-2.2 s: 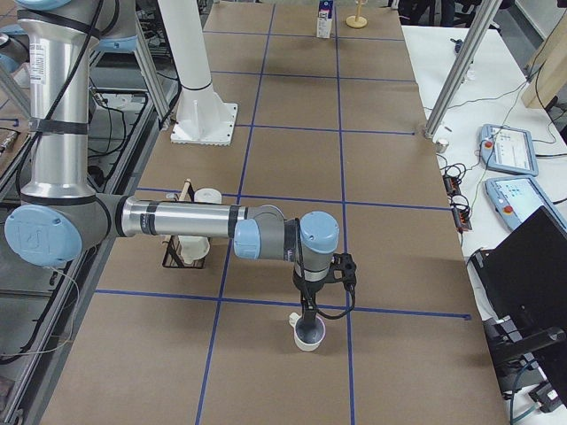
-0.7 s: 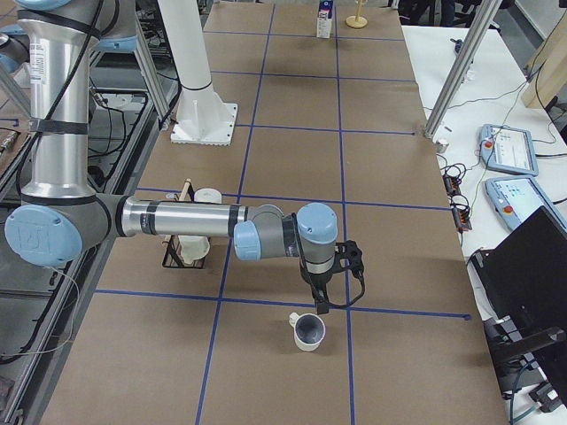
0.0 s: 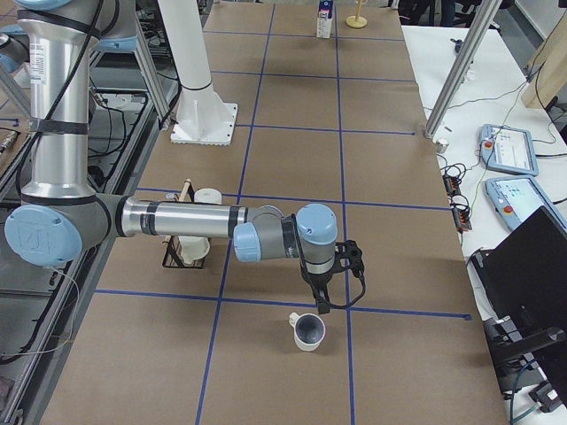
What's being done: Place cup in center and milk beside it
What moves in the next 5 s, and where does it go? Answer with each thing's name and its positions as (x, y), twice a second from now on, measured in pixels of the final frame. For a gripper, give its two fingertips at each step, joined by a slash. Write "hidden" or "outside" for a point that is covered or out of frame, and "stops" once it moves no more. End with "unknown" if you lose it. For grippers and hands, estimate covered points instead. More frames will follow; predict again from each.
white mug: (308, 333) (308, 333) (308, 333) (308, 333) (316, 322) (325, 298) (339, 240) (336, 198) (324, 164) (313, 133) (308, 121)
robot's right gripper: (314, 280)/(321, 310) (318, 295)/(318, 323) (319, 303)/(318, 324) (315, 309)/(315, 323) (315, 316)/(315, 317) (327, 288)/(327, 289) (345, 229)/(345, 230) (354, 177)/(354, 178) (340, 142)/(339, 142) (323, 122)/(322, 122) (320, 108)/(319, 108)

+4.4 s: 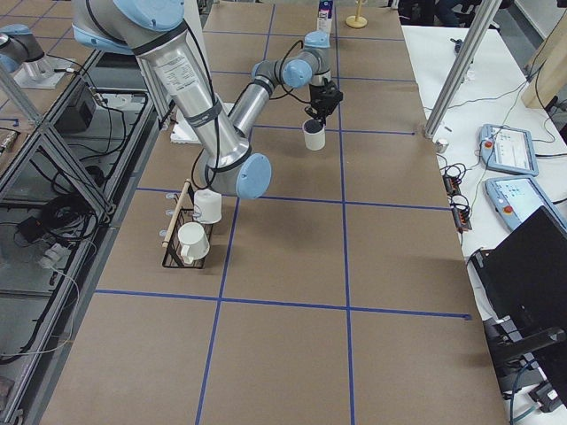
white mug: (314, 135) (308, 122) (304, 115) (300, 117) stops
robot's left gripper: outside outside outside outside outside outside outside outside/(321, 1) outside/(321, 4) outside/(326, 5) (330, 1)/(326, 7)
robot's right gripper: (323, 125)/(322, 125) (321, 108)/(321, 108) (312, 110)/(311, 110) (309, 114)/(307, 114) (323, 99)/(309, 102) (339, 122)/(324, 132) (346, 180)/(344, 199) (317, 245)/(318, 273) (309, 263)/(310, 293) stops

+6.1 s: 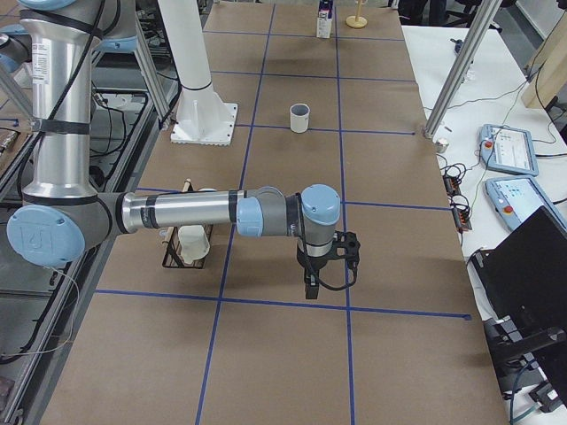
blue and white milk carton: (324, 19) (324, 19) (324, 19) (327, 21) (329, 23) (324, 40) (317, 59) (311, 71) (306, 81) (300, 91) (299, 93)
robot's left gripper: (330, 4)/(326, 10) (330, 7)/(326, 12) (330, 8)/(327, 12) (331, 6)/(329, 9) (334, 6)/(332, 9) (335, 25)/(334, 28) (324, 43)/(324, 48) (307, 67)/(308, 72) (302, 76)/(303, 81) (300, 78)/(301, 84) (302, 71)/(303, 81)

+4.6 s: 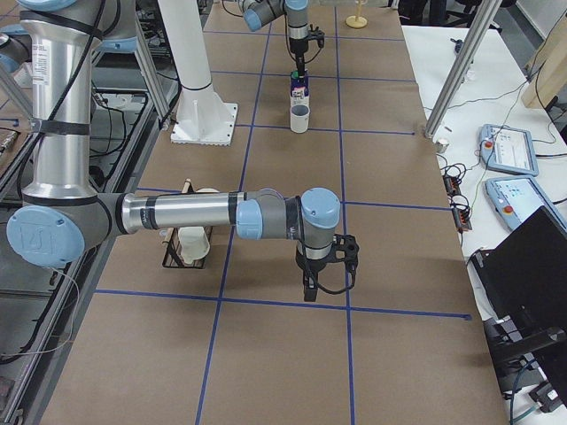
robot's left gripper: (300, 78)/(301, 84) (303, 70)/(304, 80) (315, 53)/(314, 64) (335, 17)/(329, 27) outside outside outside stops
robot's right gripper: (308, 268)/(308, 297) (308, 268)/(309, 297) (308, 268)/(308, 298) (306, 270)/(306, 300) (304, 273)/(304, 303) (303, 275)/(303, 305) stops

